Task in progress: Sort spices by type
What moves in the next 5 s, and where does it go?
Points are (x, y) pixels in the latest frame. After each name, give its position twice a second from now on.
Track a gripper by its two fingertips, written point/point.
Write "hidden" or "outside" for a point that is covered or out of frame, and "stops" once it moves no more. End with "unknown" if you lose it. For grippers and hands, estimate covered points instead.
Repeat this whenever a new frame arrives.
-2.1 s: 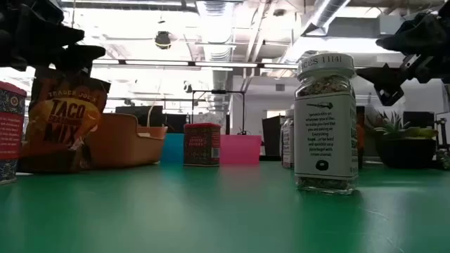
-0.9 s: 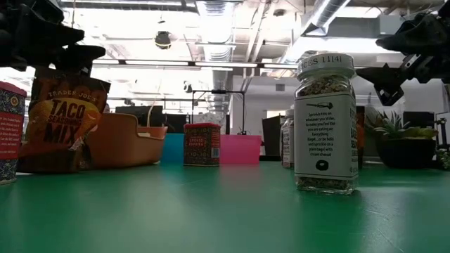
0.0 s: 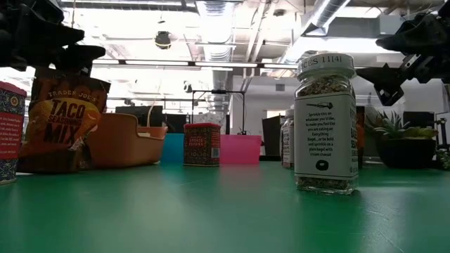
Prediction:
bagel seasoning jar with white lid: (292, 139) (292, 139) (292, 139) (292, 139) (292, 139) (292, 139) (292, 139) (292, 139) (282, 126) (264, 105) (246, 83)
robot's left gripper: (97, 62)/(78, 49) (97, 62)/(78, 49) (99, 19)/(81, 1) (104, 21)/(89, 3) (106, 18)/(93, 2) (115, 26)/(109, 14) (124, 41)/(120, 31) (123, 42)/(118, 33) (121, 48)/(116, 40) stops
robot's right gripper: (377, 47)/(358, 75) (377, 47)/(358, 75) (377, 42)/(357, 70) (376, 29)/(356, 60) (372, 16)/(353, 48) (348, 64)/(343, 81) (308, 66)/(307, 71) (295, 95)/(289, 91) (299, 132)/(291, 128) (292, 133)/(287, 131) (245, 73)/(245, 75)

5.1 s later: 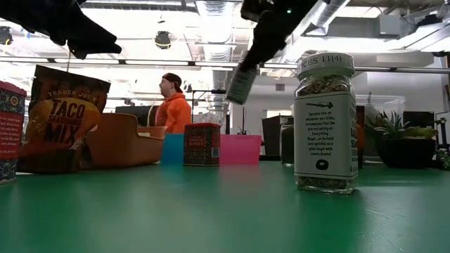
bagel seasoning jar with white lid: (243, 79) (238, 102) (234, 124) (230, 143) stops
robot's left gripper: (120, 50)/(116, 41) (117, 57)/(113, 50) (116, 60)/(111, 54) (116, 60)/(111, 54) (115, 63)/(111, 56) (112, 69)/(108, 61) (112, 67)/(108, 58) (117, 55)/(113, 46) (117, 57)/(113, 46) (117, 57)/(113, 46) (114, 63)/(111, 53)
robot's right gripper: (239, 72)/(240, 74) (221, 113)/(225, 111) (222, 135)/(228, 134) (219, 130)/(226, 130) (213, 105)/(217, 106) (203, 59)/(200, 69) (247, 30)/(241, 45) (279, 39)/(272, 48) (312, 30)/(296, 54) (347, 42)/(326, 59) (372, 66)/(348, 91)

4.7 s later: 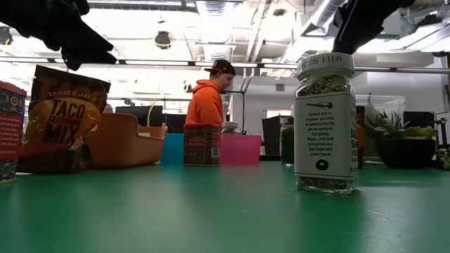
bagel seasoning jar with white lid: (326, 124) (326, 124) (326, 124) (326, 124) (324, 124) (320, 125) (314, 125) (293, 121) (250, 108) (235, 98) (235, 108)
robot's right gripper: (345, 38)/(330, 62) (390, 106)/(360, 124) (401, 109)/(363, 123) (366, 79)/(329, 107) (348, 60)/(310, 90) (338, 71)/(297, 95) (330, 83)/(292, 100) (299, 91)/(280, 101) (242, 86)/(238, 90) (229, 86)/(231, 88) (230, 95)/(234, 95)

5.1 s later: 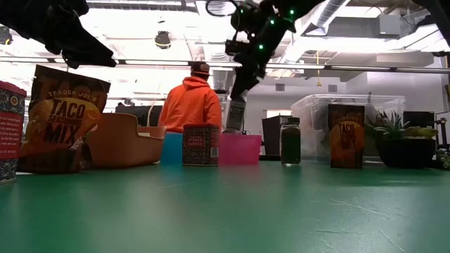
bagel seasoning jar with white lid: (236, 111) (236, 132) (238, 141) stops
taco seasoning mix pouch: (63, 121) (63, 121) (63, 121) (63, 121) (63, 121) (63, 121) (62, 121) (79, 105) (119, 74) (145, 75) (135, 112)
robot's left gripper: (115, 64)/(112, 56) (116, 63)/(113, 55) (115, 63)/(112, 56) (116, 62)/(113, 54) (122, 51)/(114, 37) (96, 46)/(83, 29) (81, 85)/(69, 76) (59, 93)/(58, 93) (128, 27)/(128, 27) (143, 65)/(143, 65) (134, 98)/(134, 98)
robot's right gripper: (231, 99)/(235, 100) (230, 121)/(235, 121) (232, 133)/(239, 132) (234, 99)/(240, 100) (233, 74)/(237, 75) (243, 87)/(250, 85) (245, 53)/(256, 56) (246, 66)/(257, 67) stops

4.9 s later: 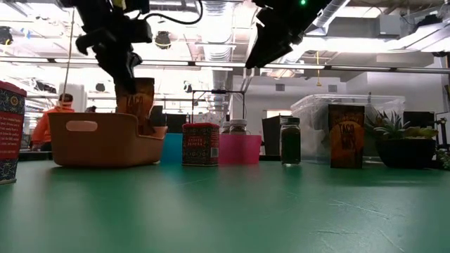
taco seasoning mix pouch: (135, 110) (134, 119) (133, 128) (132, 132) stops
red patterned paprika tin: (4, 132) (4, 132) (4, 132) (4, 132) (4, 132) (4, 132) (4, 132) (8, 128) (16, 116) (25, 105) (101, 79)
robot's left gripper: (134, 94)/(134, 94) (126, 115)/(126, 115) (133, 116)/(130, 116) (139, 111)/(132, 112) (148, 69)/(140, 63) outside (21, 39)/outside (15, 73)/outside outside outside (135, 40)/(122, 27)

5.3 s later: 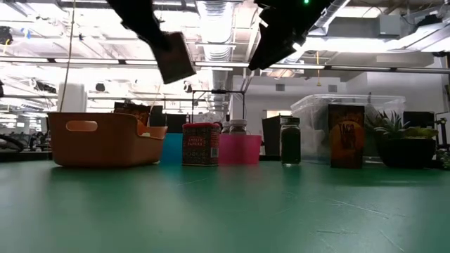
red patterned paprika tin: (173, 58) (179, 108) hidden hidden hidden hidden hidden hidden hidden hidden hidden
robot's left gripper: (173, 54)/(170, 51) (183, 104)/(185, 105) (164, 109)/(163, 108) (148, 118)/(147, 119) (146, 128)/(146, 130) (143, 138)/(143, 139) (144, 142)/(145, 143) (154, 126)/(155, 127) (150, 128)/(150, 128) (150, 127)/(151, 128) (170, 112)/(166, 110)

